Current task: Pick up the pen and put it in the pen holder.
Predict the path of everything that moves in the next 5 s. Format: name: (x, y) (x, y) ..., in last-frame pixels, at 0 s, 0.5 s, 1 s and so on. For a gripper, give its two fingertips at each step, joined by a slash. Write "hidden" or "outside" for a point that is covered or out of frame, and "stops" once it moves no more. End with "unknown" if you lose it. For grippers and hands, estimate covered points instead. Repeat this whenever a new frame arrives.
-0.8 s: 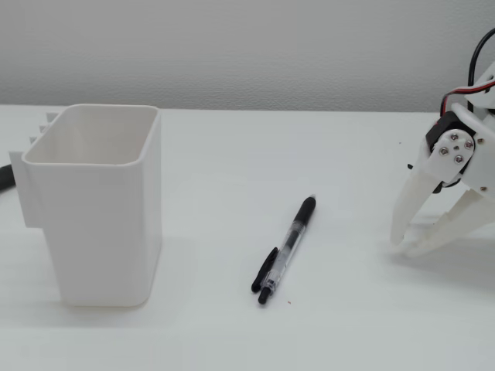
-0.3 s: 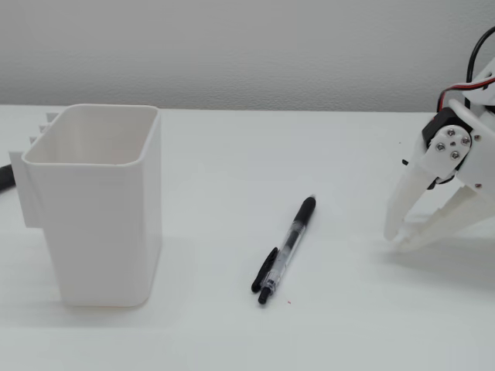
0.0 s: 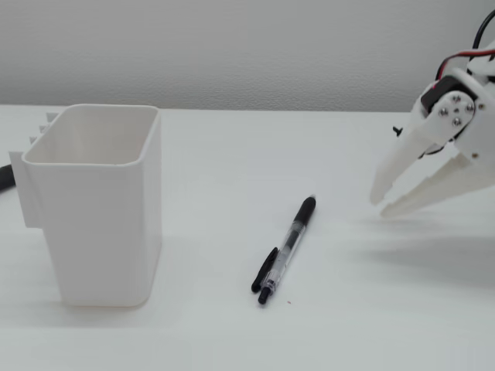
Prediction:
black and clear pen: (287, 249) (287, 249) (287, 249) (287, 249) (287, 249) (297, 251) (312, 254) (295, 184) (253, 33) (140, 0) (66, 43)
white robot gripper: (374, 203)/(383, 215) (346, 164)/(364, 172) (266, 218)/(335, 226) (262, 228)/(329, 237) (273, 237)/(323, 243) (286, 245)/(326, 252) (301, 250)/(328, 254) (285, 179)/(307, 190) outside outside (43, 37)/(49, 53)

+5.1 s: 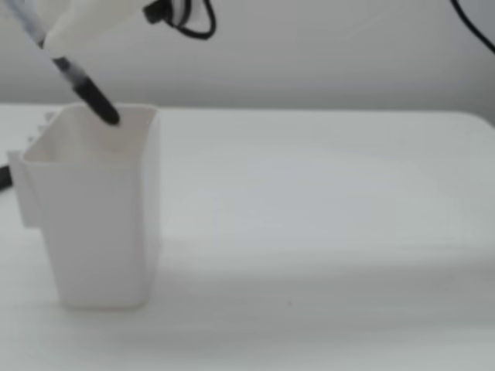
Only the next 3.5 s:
black and clear pen: (51, 51) (43, 99) (60, 185) stops
white robot gripper: (43, 37)/(49, 53) (42, 90)/(50, 111) (42, 68)/(35, 137) (160, 78)/(182, 130) (277, 87)/(329, 123) (360, 138)/(420, 171) (368, 218)/(418, 251) (394, 251)/(413, 266)

